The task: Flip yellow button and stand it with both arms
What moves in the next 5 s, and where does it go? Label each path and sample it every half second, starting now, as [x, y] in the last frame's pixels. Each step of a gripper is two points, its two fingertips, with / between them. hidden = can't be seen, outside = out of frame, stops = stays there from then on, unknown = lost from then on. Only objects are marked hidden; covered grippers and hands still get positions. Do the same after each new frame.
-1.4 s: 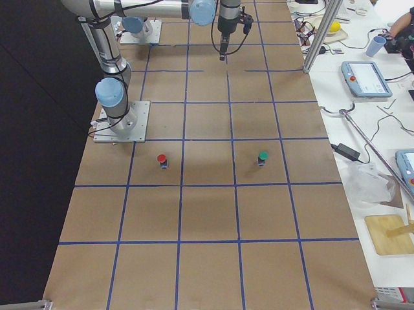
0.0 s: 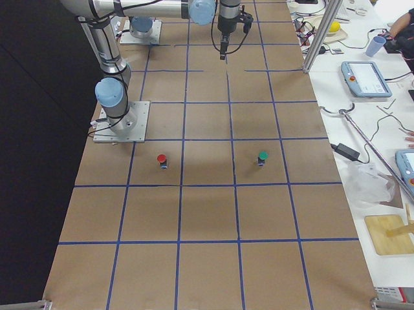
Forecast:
robot's left gripper: outside outside [215, 1]/[216, 7] [212, 3]/[213, 8] [213, 4]/[214, 8] [213, 4]/[214, 7] [221, 1]/[221, 3] [228, 6]/[229, 4] [233, 5]/outside outside outside
robot's right gripper: [225, 46]/[223, 59] [225, 47]/[223, 59] [224, 47]/[222, 60] [224, 47]/[222, 60] [224, 47]/[222, 60] [224, 47]/[222, 60] [224, 47]/[222, 60] [224, 49]/[222, 61] [217, 52]/[215, 63] [217, 52]/[213, 63] [230, 44]/[220, 60]

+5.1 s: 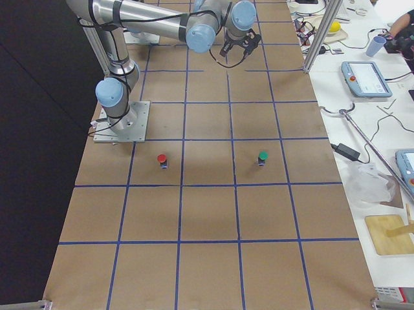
robot's left gripper: outside outside outside outside outside outside outside outside outside outside [226, 3]/[230, 0]
robot's right gripper: [236, 36]/[224, 52] [247, 8]/[230, 21] outside outside outside outside outside outside outside/[235, 1] [242, 8]/[238, 17] [223, 35]/[225, 43]

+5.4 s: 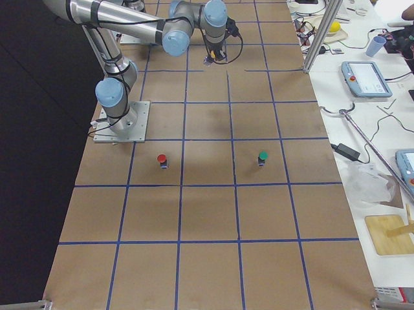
yellow push button: [209, 59] [211, 86] [213, 114] [211, 137] [207, 148] hidden hidden hidden hidden hidden [212, 156]
robot's right gripper: [211, 57]/[217, 63] [208, 85]/[216, 88] [211, 113]/[220, 112] [208, 132]/[216, 129] [201, 147]/[209, 143] [205, 153]/[212, 148] [208, 152]/[215, 147] [207, 154]/[215, 149] [203, 156]/[219, 147] [207, 139]/[227, 135] [210, 106]/[231, 107]

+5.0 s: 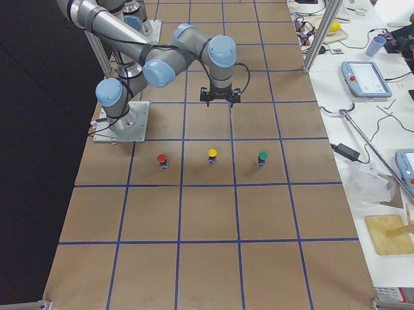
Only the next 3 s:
robot's right gripper: [210, 106]/[231, 107] [213, 74]/[232, 79] [217, 45]/[232, 56] [227, 29]/[236, 43] [227, 25]/[231, 39] [230, 27]/[232, 39] [233, 27]/[235, 40]

